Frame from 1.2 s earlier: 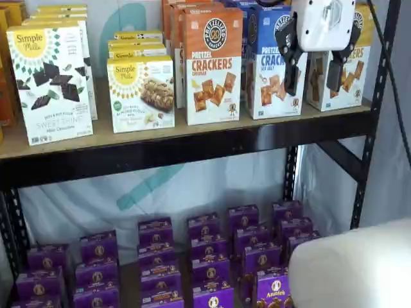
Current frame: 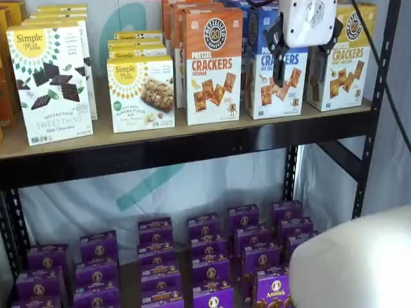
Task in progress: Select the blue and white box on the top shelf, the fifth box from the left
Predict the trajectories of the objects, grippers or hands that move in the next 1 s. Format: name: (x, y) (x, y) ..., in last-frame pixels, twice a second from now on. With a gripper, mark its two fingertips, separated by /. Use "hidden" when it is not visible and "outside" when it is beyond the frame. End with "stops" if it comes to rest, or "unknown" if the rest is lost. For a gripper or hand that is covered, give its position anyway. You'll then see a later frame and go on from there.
robot gripper: (279, 86)/(320, 81) (276, 75)/(320, 71) (278, 69)/(320, 67)

